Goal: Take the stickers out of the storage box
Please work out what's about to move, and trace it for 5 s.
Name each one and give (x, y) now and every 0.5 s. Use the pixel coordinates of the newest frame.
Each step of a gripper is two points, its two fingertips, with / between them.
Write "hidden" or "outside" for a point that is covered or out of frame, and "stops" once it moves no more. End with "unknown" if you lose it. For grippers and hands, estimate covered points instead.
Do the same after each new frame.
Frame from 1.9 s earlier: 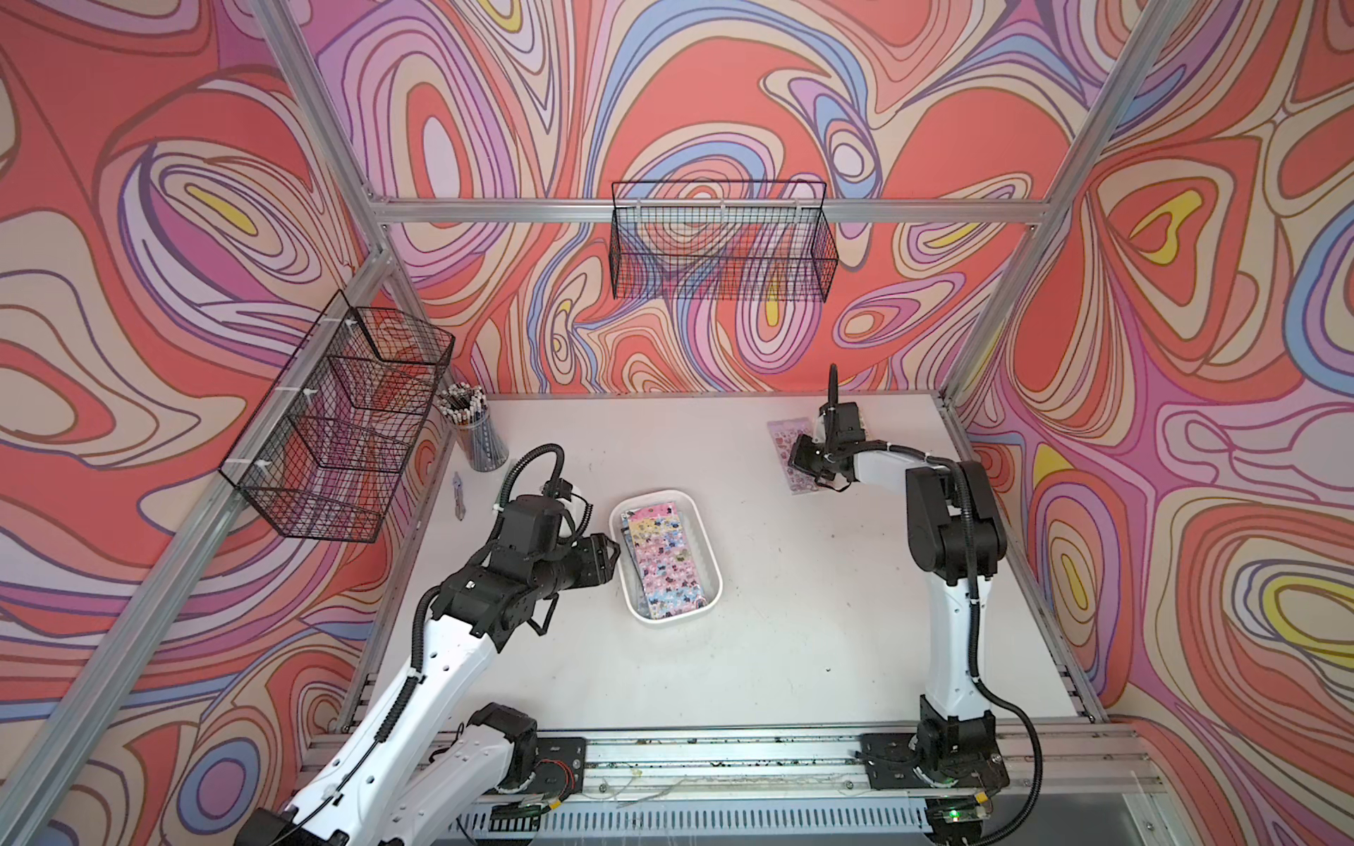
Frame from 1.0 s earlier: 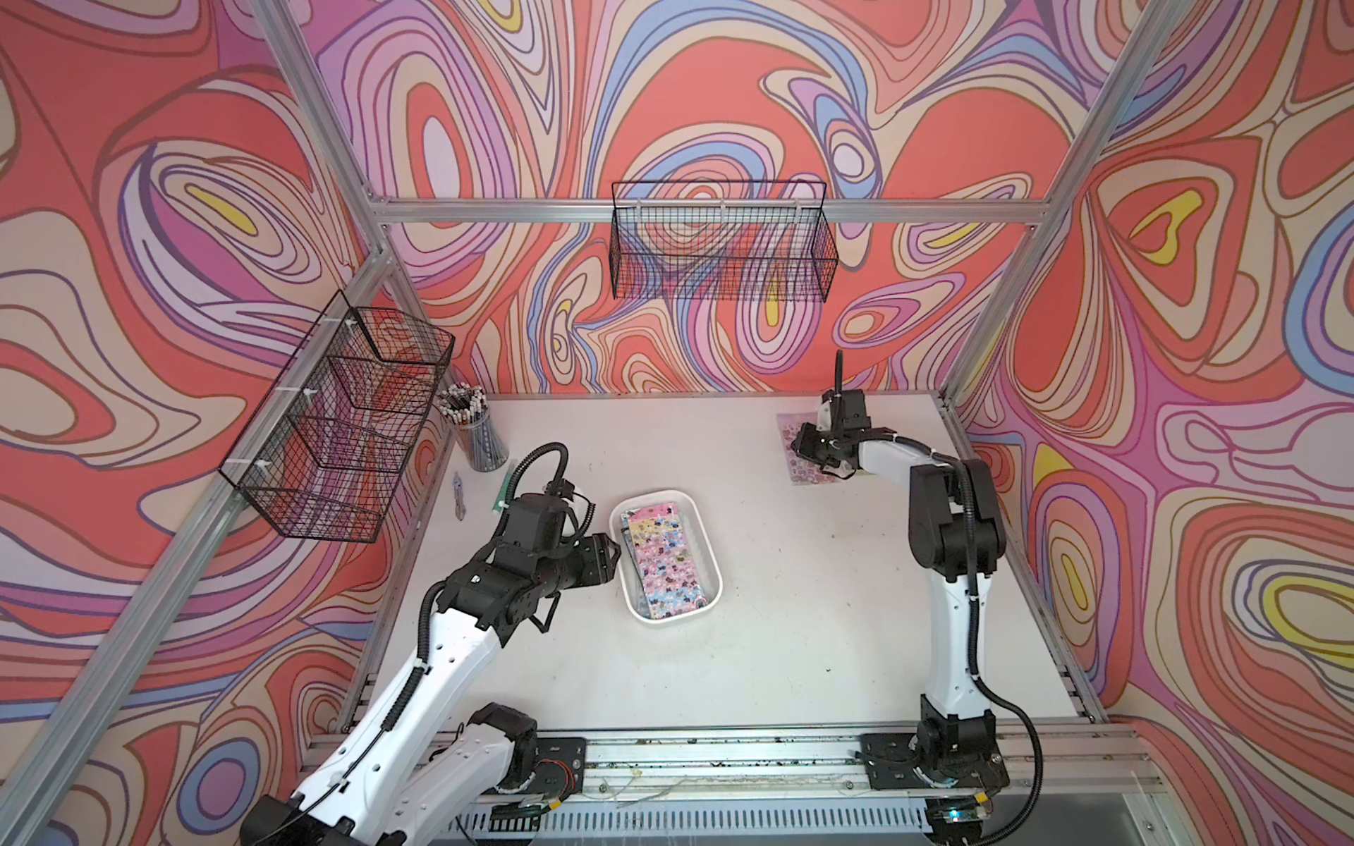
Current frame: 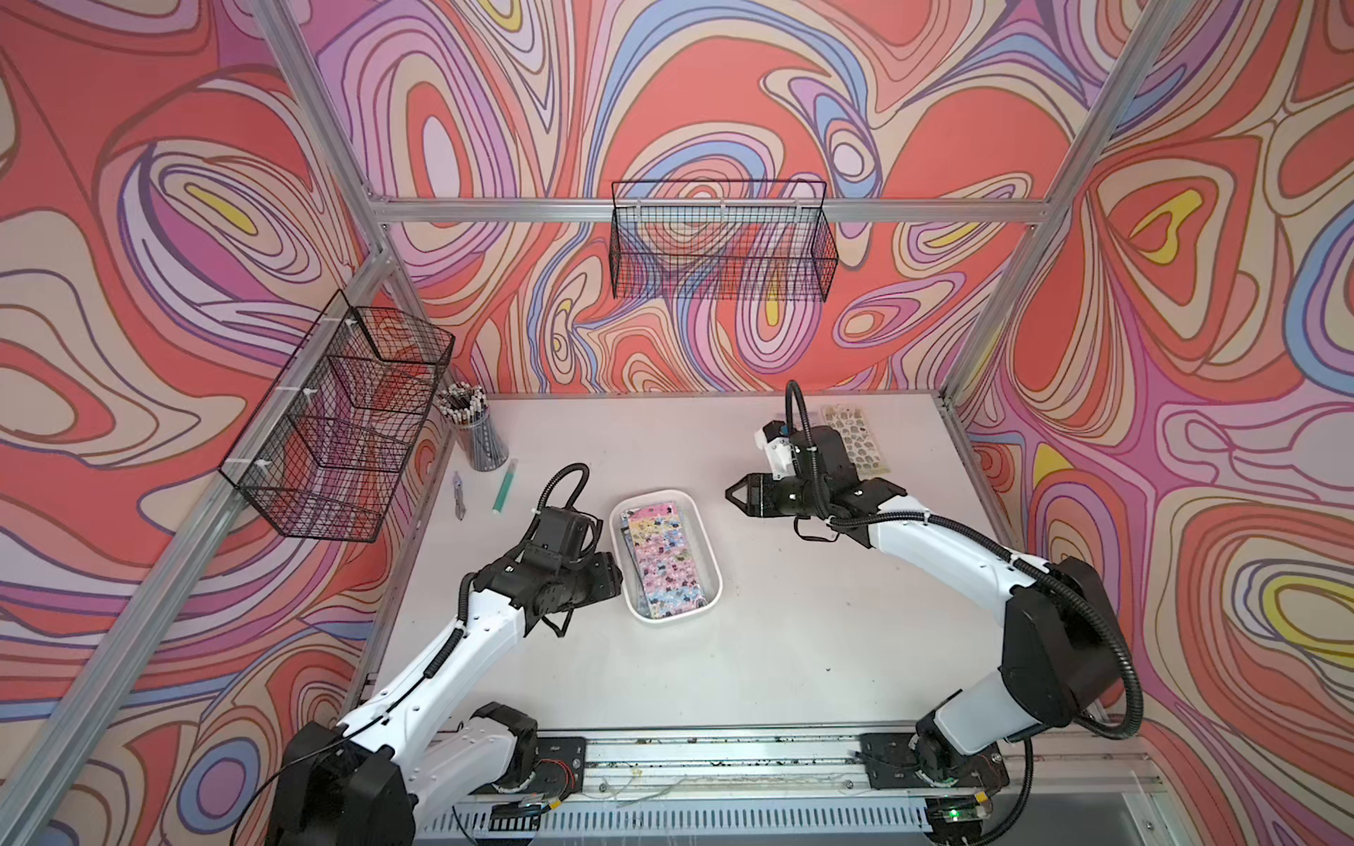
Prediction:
multicoloured sticker sheet with pink header: (664, 558) (664, 558) (664, 558) (664, 558) (662, 558) (658, 556) (656, 556) (662, 547) (674, 532) (736, 501) (757, 473)
robot's right gripper: (725, 495)/(745, 494) (671, 537)/(693, 530) (667, 545)/(691, 537) (665, 547)/(691, 539) (660, 552)/(681, 546) (663, 547)/(673, 545) (669, 544)/(669, 544) (672, 534)/(672, 534) (679, 509)/(679, 509) (755, 474)/(755, 474) (778, 457)/(778, 457)

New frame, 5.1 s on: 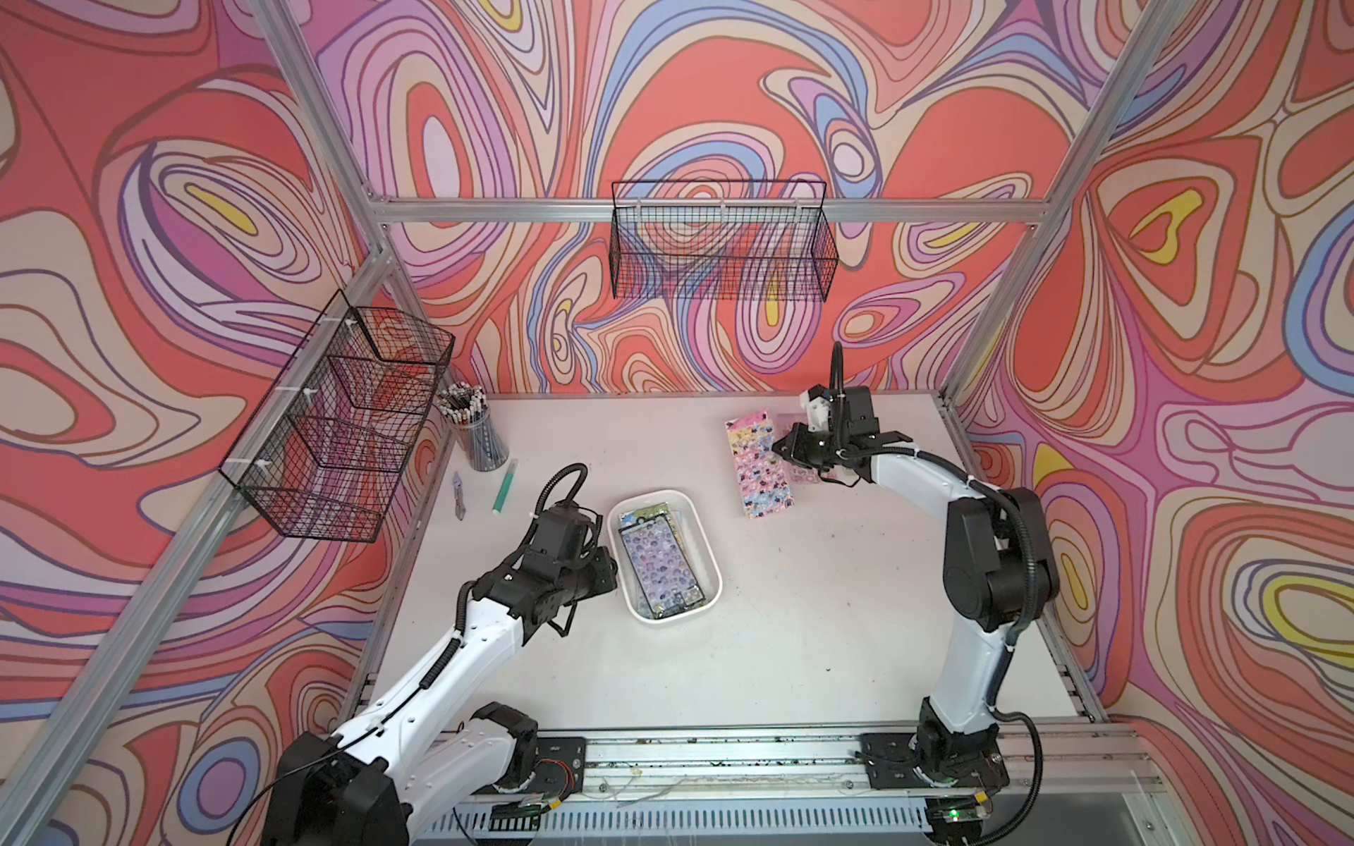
robot's right gripper: (774, 447)/(774, 447) (772, 433)/(772, 433) (774, 445)/(774, 445) (779, 441)/(779, 441) (778, 441)/(778, 441) (773, 434)/(778, 436) (773, 432)/(785, 438) (793, 405)/(808, 411) (747, 446)/(766, 446) (682, 555)/(705, 546) (661, 564)/(684, 555)

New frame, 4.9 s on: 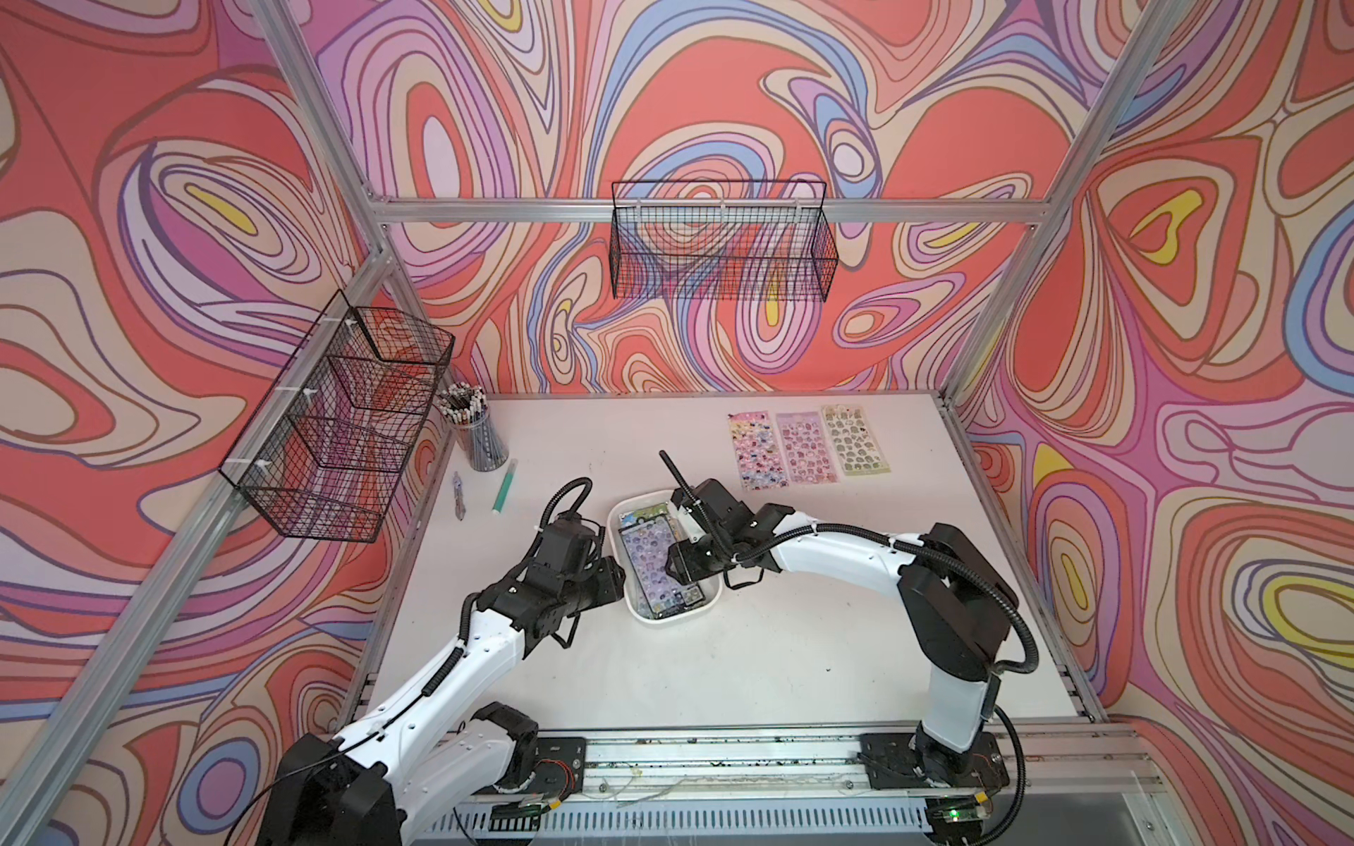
robot's right gripper: (666, 570)/(689, 561) (659, 558)/(683, 549) (652, 556)/(677, 546) (657, 552)/(671, 547) (665, 546)/(666, 546) (669, 545)/(669, 545) (673, 529)/(673, 529) (688, 506)/(688, 506) (684, 512)/(702, 508) (669, 549)/(689, 542) (664, 557)/(687, 548)

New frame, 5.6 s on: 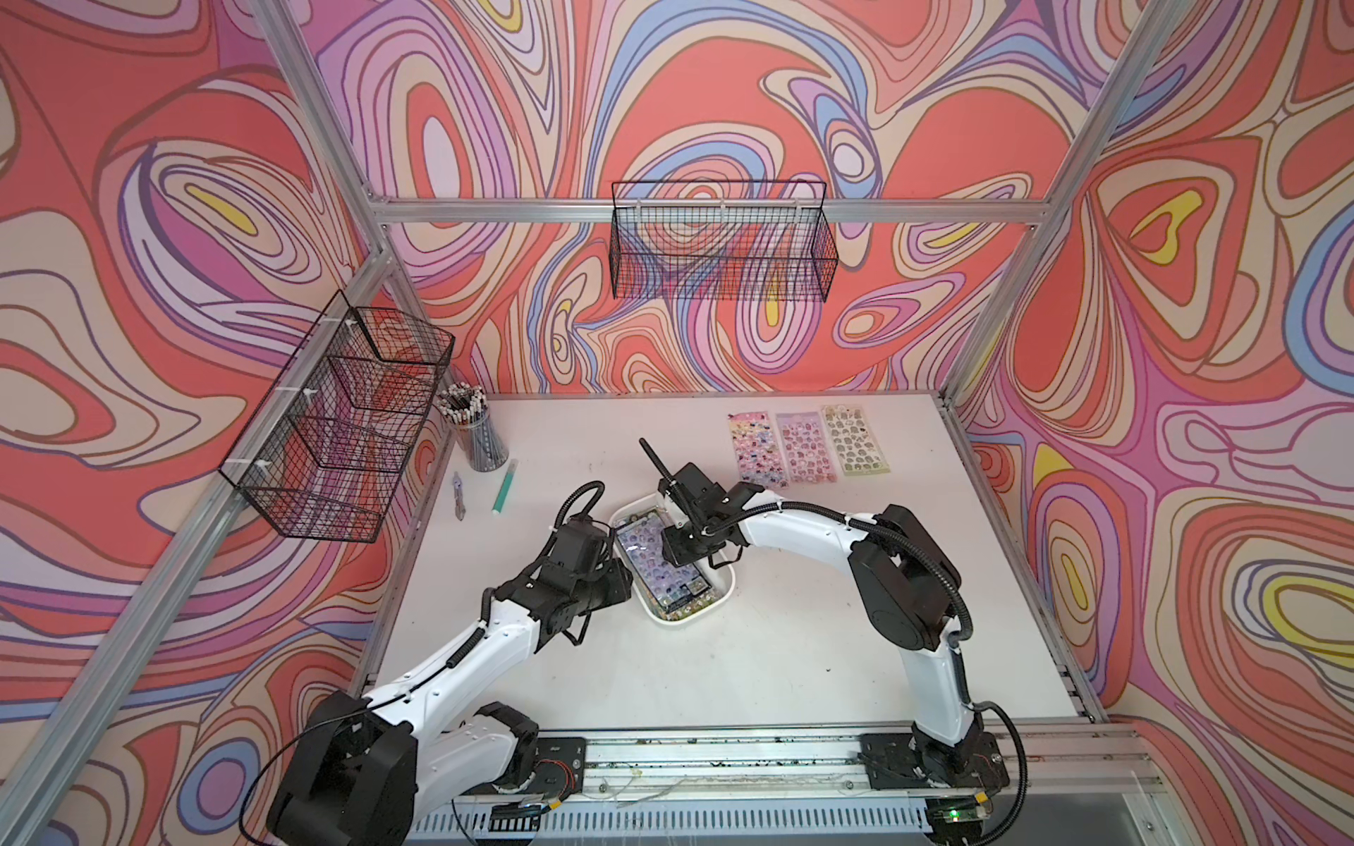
purple sticker sheet with black border: (662, 560) (654, 567) (656, 565) (661, 550) (679, 531) (700, 517) (700, 533) (700, 537) (700, 537) (700, 537) (707, 526)
robot's right gripper: (664, 556)/(680, 550) (669, 552)/(671, 551) (673, 551)/(673, 551) (675, 530)/(675, 530) (689, 509)/(689, 509) (708, 493)/(708, 493) (715, 475)/(715, 475) (710, 497)/(726, 495) (699, 521)/(713, 518) stops

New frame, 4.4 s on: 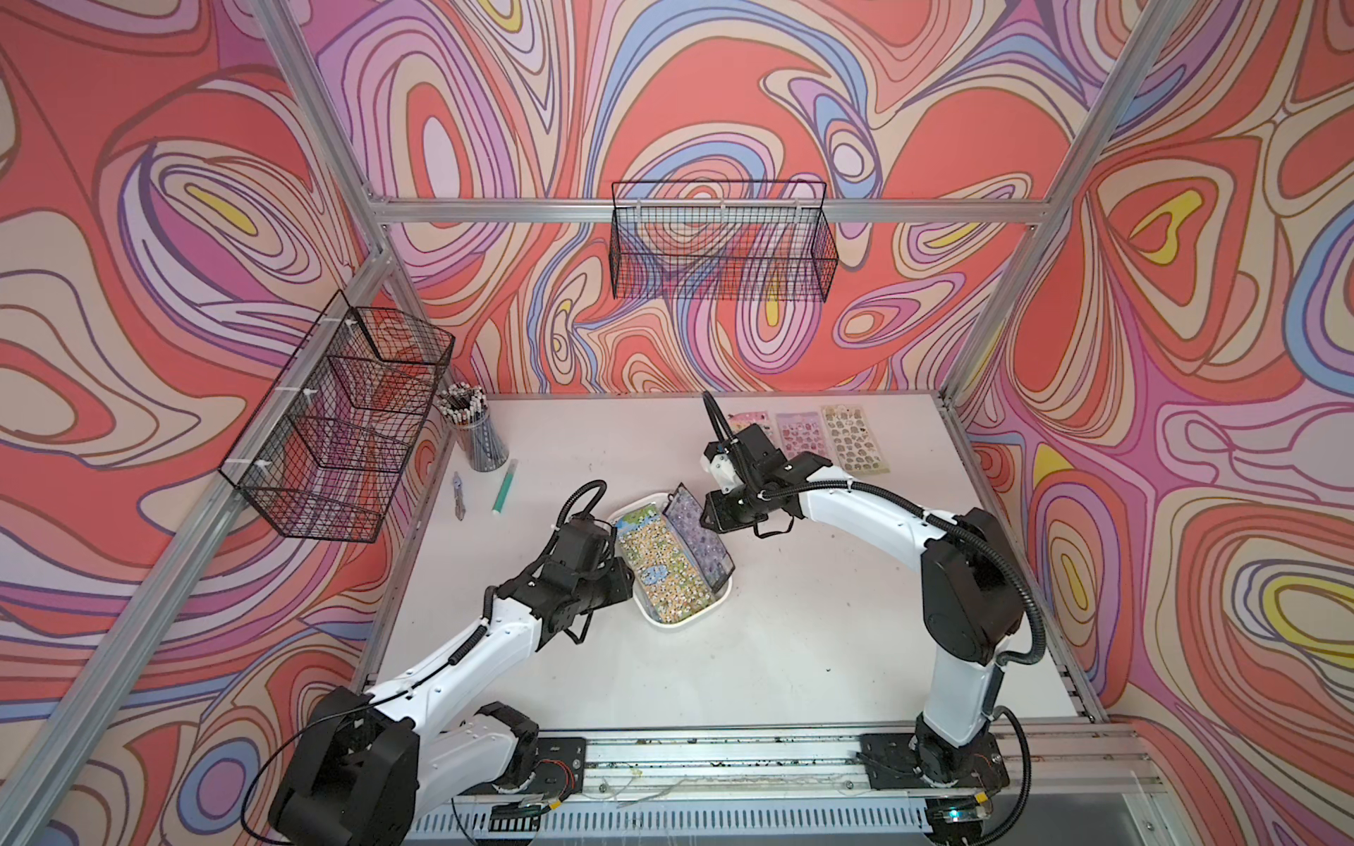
purple sticker sheet with black border: (700, 537) (700, 537) (732, 479) (721, 461) (715, 464) stops
robot's right gripper: (702, 523)/(712, 521) (708, 523)/(708, 523) (745, 464)/(745, 464) (734, 450)/(734, 450) (725, 447)/(725, 447) (725, 460)/(725, 460) (722, 451)/(733, 455) (734, 425)/(752, 431) (756, 436)/(778, 439) (704, 509)/(728, 503) (665, 567)/(686, 558)

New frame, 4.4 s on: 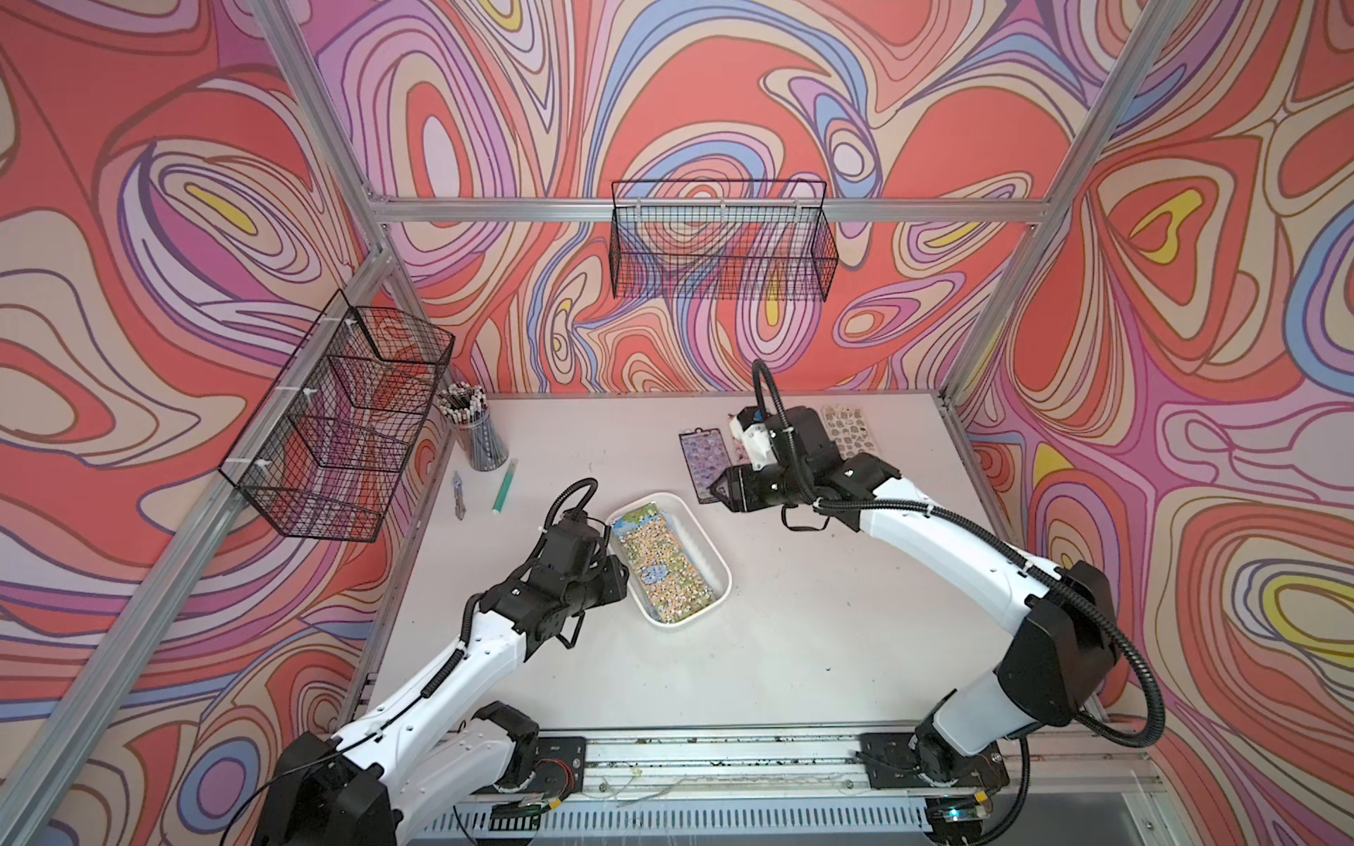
yellow sticker sheet with green and blue header: (664, 565) (664, 565) (664, 565) (663, 565) (654, 563) (648, 562) (649, 560) (652, 554) (666, 532) (697, 493) (722, 459)
robot's right gripper: (712, 490)/(736, 485) (667, 561)/(688, 552) (661, 555)/(685, 545) (658, 561)/(681, 552) (652, 559)/(670, 553) (660, 552)/(663, 551) (663, 549)/(663, 549) (662, 533)/(662, 533) (668, 513)/(668, 513) (729, 474)/(729, 474) (738, 441)/(738, 441)

